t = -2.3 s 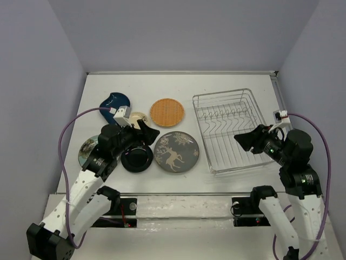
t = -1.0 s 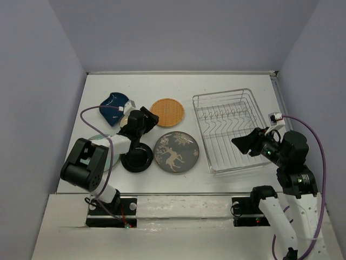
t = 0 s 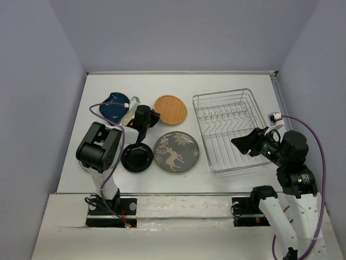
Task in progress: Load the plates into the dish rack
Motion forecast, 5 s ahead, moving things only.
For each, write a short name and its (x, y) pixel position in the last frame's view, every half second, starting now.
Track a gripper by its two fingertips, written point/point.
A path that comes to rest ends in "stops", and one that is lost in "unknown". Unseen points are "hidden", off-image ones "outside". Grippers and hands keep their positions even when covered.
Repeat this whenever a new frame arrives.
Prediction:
orange woven plate: (171, 109) (169, 103) (172, 102) (189, 121) (223, 101) (252, 92) (258, 95) (254, 100) (253, 106) (251, 112) (251, 112)
robot's left gripper: (158, 114)/(158, 114) (148, 102)/(148, 102) (157, 108)/(157, 108) (169, 119)/(169, 119) (153, 121)/(164, 125) (144, 134)/(157, 142) (144, 137)/(156, 149) (145, 138)/(157, 149) (145, 138)/(157, 150) (144, 137)/(156, 148) (131, 133)/(147, 138)
robot's right gripper: (231, 139)/(237, 138) (224, 133)/(230, 132) (201, 124)/(208, 122) (197, 120)/(201, 120) (221, 106)/(221, 106) (269, 91)/(269, 91) (269, 95)/(269, 95) (263, 100)/(263, 100) (260, 106)/(261, 106) (258, 92)/(272, 93) (180, 97)/(183, 97)

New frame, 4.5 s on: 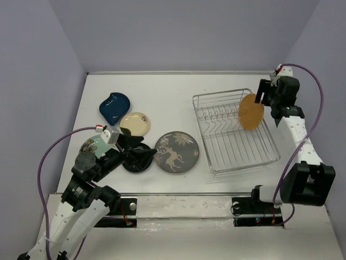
dark blue leaf-shaped plate: (115, 107) (115, 107) (115, 107) (115, 107) (115, 107) (115, 107) (115, 103) (132, 99) (147, 107) (152, 113) (178, 113)
robot's left gripper: (144, 137)/(156, 149) (132, 134)/(148, 139) (124, 125)/(142, 124) (107, 111)/(118, 103) (92, 112)/(102, 102) (104, 117)/(109, 111) (107, 112)/(107, 112) (119, 95)/(119, 95) (136, 114)/(136, 114) (142, 121)/(142, 121) (144, 127)/(148, 122)
robot's right gripper: (258, 95)/(272, 96) (184, 95)/(187, 94) (147, 116)/(154, 116) (154, 114)/(161, 113) (162, 122)/(168, 120) (162, 122)/(168, 120) (159, 123)/(169, 119) (152, 119)/(163, 115) (158, 113)/(170, 112) (160, 115)/(166, 115) (174, 115)/(176, 115)

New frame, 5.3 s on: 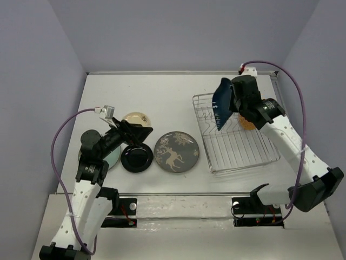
dark blue leaf-shaped plate: (223, 103) (248, 106) (252, 108) (246, 110) (247, 109) (247, 111) (243, 117) stops
robot's left gripper: (141, 125)/(152, 128) (147, 135)/(158, 143) (148, 136)/(159, 145) (148, 137)/(159, 146) (148, 137)/(159, 146) (149, 137)/(159, 146) (149, 137)/(160, 146) (147, 136)/(159, 143) (140, 131)/(154, 131) (119, 130)/(128, 121) (111, 127)/(119, 118)
robot's right gripper: (232, 102)/(234, 102) (258, 99)/(260, 99) (260, 101)/(262, 100) (253, 103)/(255, 103) (256, 101)/(257, 100) (253, 104)/(255, 104) (249, 111)/(250, 111) (242, 109)/(257, 106) (227, 101)/(241, 102) (206, 124)/(207, 124) (204, 127)/(204, 127)

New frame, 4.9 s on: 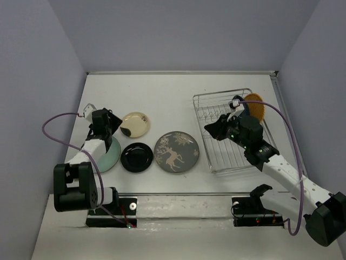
small cream plate: (135, 125) (136, 123) (147, 123) (166, 127) (176, 131) (218, 108) hidden hidden (231, 116) stops
robot's left gripper: (110, 127)/(118, 118) (118, 130)/(124, 125) (124, 121)/(124, 121) (149, 116)/(149, 116) (158, 131)/(164, 131) (147, 124)/(161, 130) (146, 127)/(161, 134) (146, 127)/(161, 134) (146, 129)/(161, 135) (149, 137)/(163, 140) (145, 141)/(160, 139)
robot's right gripper: (204, 126)/(205, 126) (203, 128)/(204, 127) (197, 132)/(203, 129) (185, 127)/(194, 123) (182, 130)/(182, 130) (227, 104)/(227, 104) (243, 103)/(243, 103) (239, 111)/(239, 111) (230, 111)/(243, 111) (212, 118)/(222, 117) (178, 149)/(185, 146)

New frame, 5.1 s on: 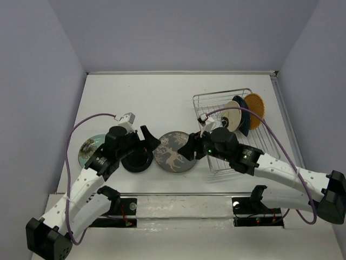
grey plate with deer pattern: (176, 152) (176, 152) (176, 152) (176, 152) (177, 151) (179, 148) (172, 139) (168, 127) (175, 128) (176, 128) (200, 108)
robot's left gripper: (146, 144)/(160, 142) (153, 172)/(164, 164) (160, 173)/(168, 164) (162, 168)/(167, 162) (163, 164)/(167, 160) (166, 156)/(166, 156) (158, 149)/(158, 149) (150, 136)/(150, 136) (154, 132)/(154, 132) (152, 129)/(154, 130) (136, 118)/(151, 122)
robot's right gripper: (178, 149)/(185, 146) (180, 142)/(187, 139) (181, 139)/(189, 136) (183, 138)/(190, 135) (183, 140)/(190, 137) (184, 141)/(191, 138) (175, 148)/(185, 139) (183, 123)/(194, 112) (186, 126)/(192, 118) (192, 130)/(192, 130) (213, 116)/(213, 116)

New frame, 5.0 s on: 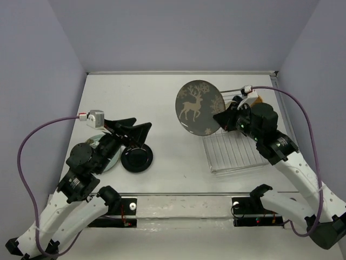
grey plate with deer pattern: (200, 108) (235, 98) (233, 103) (230, 110) stops
small black plate: (137, 157) (137, 157) (137, 157) (137, 157) (137, 157) (137, 157) (137, 157) (137, 157) (156, 148) (197, 126) (220, 113)
robot's left gripper: (136, 118)/(151, 122) (126, 126)/(143, 130) (129, 127)/(147, 130) (130, 127)/(147, 130) (130, 127)/(147, 131) (129, 127)/(147, 130) (110, 126)/(129, 125) (111, 126)/(130, 126) stops
robot's right gripper: (213, 116)/(213, 116) (245, 105)/(245, 105) (244, 108)/(244, 108) (239, 117)/(239, 117) (232, 117)/(244, 117) (224, 107)/(236, 108) (158, 139)/(165, 137) (148, 153)/(152, 153) (159, 147)/(159, 147) (225, 95)/(225, 95) (234, 100)/(234, 100)

